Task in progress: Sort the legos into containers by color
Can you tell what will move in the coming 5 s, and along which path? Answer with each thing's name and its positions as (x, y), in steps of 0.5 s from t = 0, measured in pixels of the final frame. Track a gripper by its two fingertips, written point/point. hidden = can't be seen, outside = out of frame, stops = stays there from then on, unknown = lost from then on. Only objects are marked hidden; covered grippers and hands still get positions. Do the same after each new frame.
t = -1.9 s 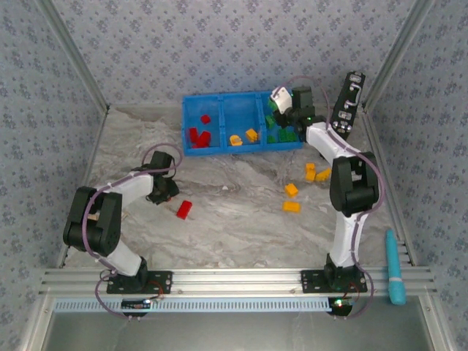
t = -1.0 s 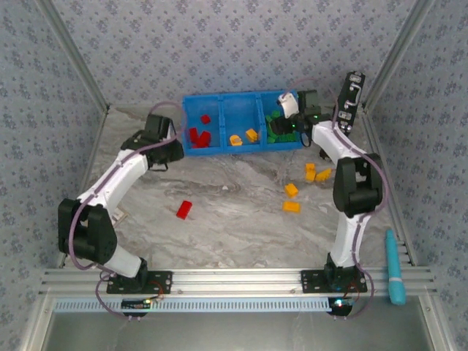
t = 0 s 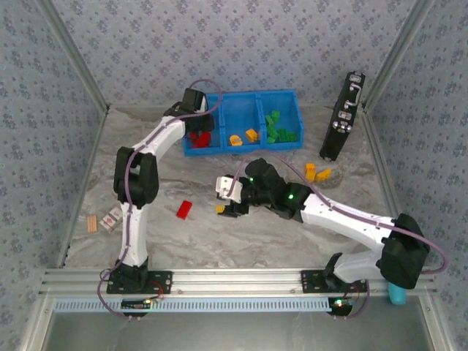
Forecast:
long red lego brick: (184, 209) (184, 209) (184, 209) (184, 209) (184, 209) (184, 210) hidden hidden hidden (200, 135) (202, 135)
robot's left gripper: (204, 126)/(210, 125) (198, 127)/(210, 126) (147, 115)/(165, 115) (161, 194)/(179, 197) (168, 202)/(186, 206) (176, 208)/(192, 213) (183, 211)/(191, 213) (194, 158)/(201, 159) (195, 140)/(202, 141) (189, 125)/(212, 128) (176, 106)/(203, 111)
robot's right gripper: (216, 207)/(218, 187) (209, 214)/(209, 194) (203, 209)/(202, 190) (253, 157)/(276, 143) (291, 163)/(318, 162) (295, 164)/(322, 164) (295, 172)/(320, 174) (287, 188)/(309, 188) (283, 187)/(304, 185) (285, 190)/(300, 187) (284, 178)/(291, 177)

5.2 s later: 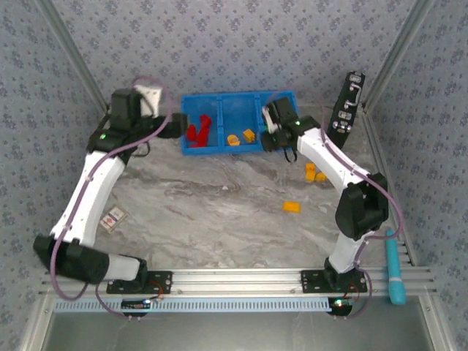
long yellow lego brick: (291, 207) (291, 207) (291, 207) (291, 207) (291, 207) (291, 207) (291, 207) (293, 205) (296, 203) hidden (242, 95)
robot's left gripper: (157, 117)/(184, 119) (140, 152)/(166, 154) (147, 157)/(172, 158) (150, 148)/(174, 150) (153, 147)/(177, 150) (151, 144)/(178, 150) (147, 146)/(175, 154) (146, 144)/(173, 152) (140, 143)/(169, 151) stops
robot's right gripper: (267, 144)/(275, 142) (231, 123)/(240, 119) (245, 120)/(260, 113) (283, 182)/(306, 183) (296, 204)/(310, 225) (293, 196)/(296, 219) (291, 194)/(293, 214) (290, 204)/(292, 212) (303, 171)/(307, 178) (266, 96)/(272, 98) (235, 101)/(241, 99)

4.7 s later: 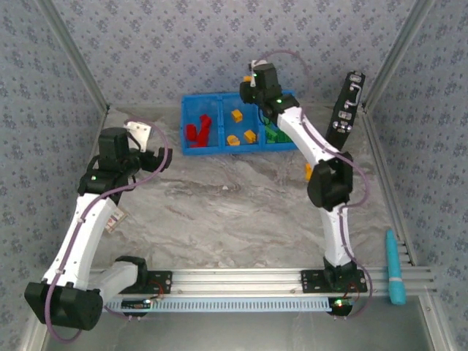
long yellow lego brick: (250, 79) (236, 105) (234, 128) (234, 133) (234, 133) (234, 133) (234, 133) (234, 133) (237, 135) (242, 137) (243, 138)
curved yellow lego brick: hidden (323, 175) (323, 175) (323, 175) (323, 175) (323, 175) (325, 176) hidden hidden (230, 119) (230, 119)
robot's left gripper: (138, 142)/(167, 149) (142, 143)/(170, 150) (141, 139)/(169, 147) (144, 140)/(172, 148) (145, 139)/(172, 147) (146, 139)/(173, 147) (146, 137)/(173, 145) (147, 136)/(174, 143) stops
robot's right gripper: (245, 87)/(251, 87) (233, 111)/(242, 108) (244, 108)/(258, 102) (323, 167)/(339, 177) (325, 172)/(334, 187) (321, 164)/(329, 178) (324, 175)/(328, 180) (303, 129)/(309, 131) (248, 109)/(253, 108) (238, 125)/(248, 123) (270, 131)/(286, 128)

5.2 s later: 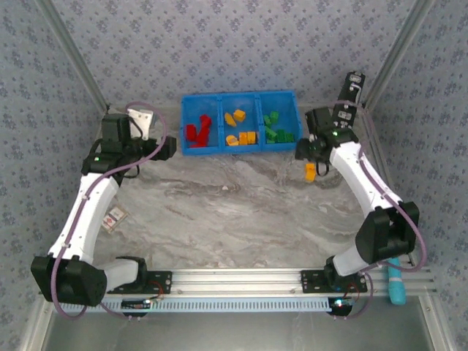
square yellow lego brick: (310, 175) (310, 176) (310, 178) (311, 179) hidden hidden hidden (247, 122) stops
robot's left gripper: (146, 136)/(172, 141) (146, 137)/(173, 141) (144, 137)/(171, 141) (146, 138)/(172, 143) (145, 136)/(172, 141) (146, 136)/(172, 141) (144, 133)/(171, 139) (145, 132)/(172, 138) (148, 127)/(175, 133) (146, 127)/(173, 134) (140, 123)/(169, 129)
robot's right gripper: (301, 153)/(319, 155) (307, 174)/(323, 179) (306, 174)/(316, 176) (303, 167)/(311, 168) (257, 109)/(265, 109) (236, 123)/(246, 121) (239, 119)/(251, 116) (289, 137)/(305, 135) (305, 166)/(322, 168) (301, 164)/(318, 166) (303, 162)/(317, 162)

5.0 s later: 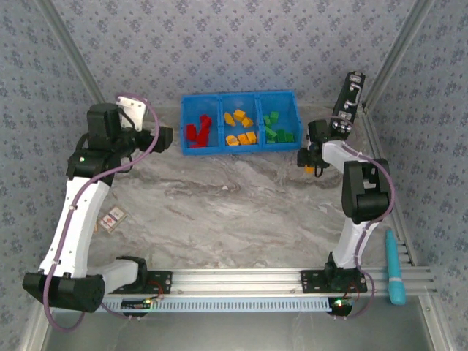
small yellow lego brick: (310, 167) (310, 168) (310, 169) hidden hidden (243, 132) (243, 130) stops
robot's left gripper: (140, 123)/(169, 129) (139, 122)/(168, 129) (138, 122)/(167, 129) (135, 124)/(165, 133) (133, 134)/(163, 142) (131, 146)/(160, 150) (111, 169)/(139, 164) (133, 177)/(158, 174) (133, 170)/(158, 168) stops
robot's right gripper: (303, 161)/(317, 162) (304, 164)/(316, 165) (306, 165)/(315, 166) (300, 137)/(307, 137) (259, 103)/(266, 102) (237, 119)/(245, 118) (232, 129)/(246, 125) (258, 129)/(283, 121) (306, 172)/(332, 170) (308, 173)/(332, 172) (309, 170)/(333, 169)

